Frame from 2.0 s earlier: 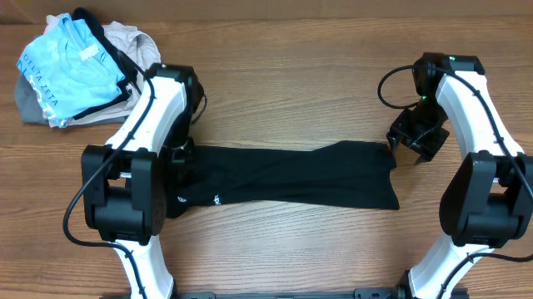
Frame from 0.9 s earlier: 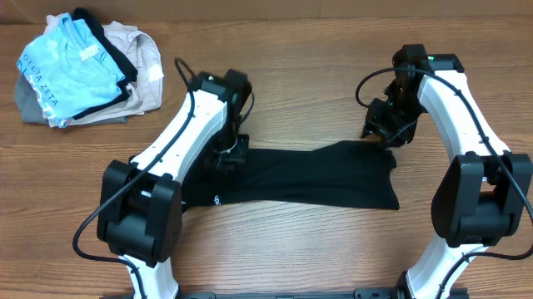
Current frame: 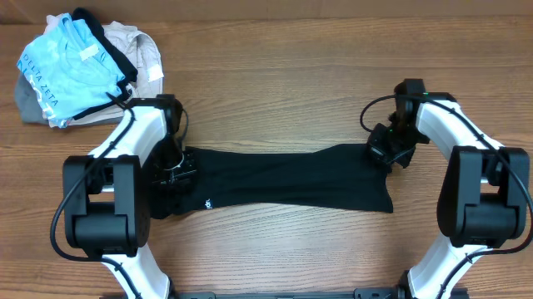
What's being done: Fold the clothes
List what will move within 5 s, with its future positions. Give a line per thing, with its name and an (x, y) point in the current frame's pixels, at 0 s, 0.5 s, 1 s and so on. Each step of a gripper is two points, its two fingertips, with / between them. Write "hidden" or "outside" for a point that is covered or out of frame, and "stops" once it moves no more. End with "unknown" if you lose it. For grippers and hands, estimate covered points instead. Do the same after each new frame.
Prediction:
black garment: (259, 179) (248, 182) (243, 183) (242, 183) (242, 183) (241, 183) (241, 182) (240, 182) (245, 181) (257, 180) (270, 178)
robot's left gripper: (181, 192)/(185, 191) (169, 191)/(170, 190) (147, 163)/(172, 152) (129, 176)/(173, 157) (131, 178)/(174, 159) (131, 177)/(174, 158) stops
robot's right gripper: (373, 163)/(373, 163) (389, 146)/(389, 147) (391, 141)/(418, 163) (407, 143)/(436, 169) (382, 158)/(401, 180) (373, 170)/(391, 192) (348, 175)/(364, 193) (345, 174)/(358, 188) (355, 177)/(358, 180) (376, 180)/(376, 181) (396, 170)/(397, 170)

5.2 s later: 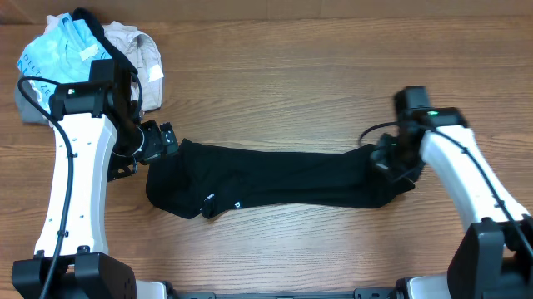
robot's left gripper: (132, 174)/(174, 155) (132, 174)/(174, 155) (131, 174)/(174, 155) (131, 174)/(174, 155) (131, 174)/(174, 155) (131, 174)/(174, 155) (131, 174)/(174, 155) (138, 182)/(179, 164) stops
robot's right gripper: (381, 171)/(382, 172) (338, 181)/(342, 182) (342, 173)/(352, 177) (411, 151)/(415, 154) (380, 175)/(380, 176) (334, 170)/(336, 171) (339, 162)/(346, 165) (399, 142)/(434, 168) (388, 167)/(413, 187) (371, 174)/(392, 194) (374, 176)/(387, 188)

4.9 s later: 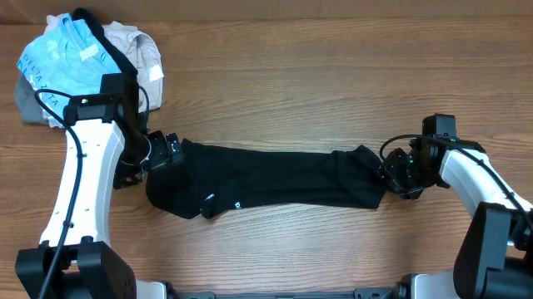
robot's right gripper: (372, 175)/(385, 187) (384, 168)/(398, 179) (374, 179)/(388, 192) (371, 177)/(383, 189) (378, 177)/(388, 186) (385, 174)/(386, 174) (375, 173)/(376, 173) (342, 186)/(357, 190) (347, 178)/(358, 181) (377, 138)/(411, 157) (363, 160)/(387, 175)

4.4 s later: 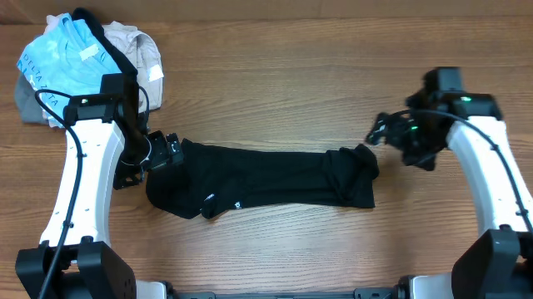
robot's right gripper: (369, 139)/(405, 157) (366, 158)/(391, 174) (354, 160)/(373, 170) (346, 162)/(358, 168) (358, 152)/(375, 159) (364, 153)/(384, 159) (361, 160)/(375, 164) (362, 165)/(368, 167) (361, 156)/(361, 156) (332, 155)/(332, 155) (320, 171)/(328, 174)

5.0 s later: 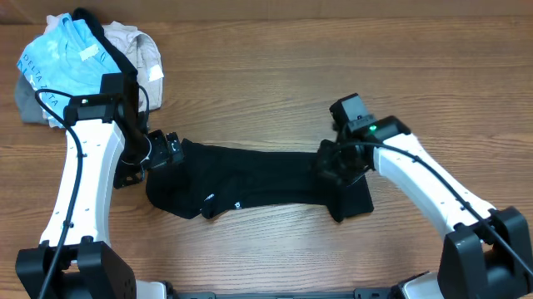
black garment: (258, 179) (258, 179) (259, 179) (259, 179) (259, 179) (259, 179) (259, 179) (259, 179) (259, 179) (270, 179) (281, 179)
robot's right gripper: (320, 171)/(328, 174) (360, 149)/(369, 153) (323, 168)/(329, 171) (321, 174)/(326, 178) (341, 134)/(368, 150) (359, 160)/(389, 178) (345, 173)/(369, 190) (347, 179)/(358, 186) (352, 181)/(353, 181) (377, 185)/(378, 185) (386, 182)/(386, 182)

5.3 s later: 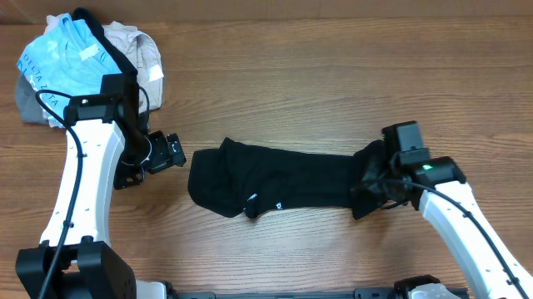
black garment: (287, 179) (279, 179) (274, 179) stops
robot's left gripper: (140, 183)/(181, 164) (141, 183)/(181, 164) (145, 189)/(185, 171) stops
robot's right gripper: (371, 182)/(372, 182) (338, 185)/(339, 185) (333, 189)/(334, 189) (322, 185)/(327, 186) (325, 187)/(347, 190) (343, 150)/(359, 155) (347, 154)/(347, 154) (319, 168)/(319, 168) (338, 169)/(342, 170) (325, 185)/(330, 186) (314, 204)/(320, 207)

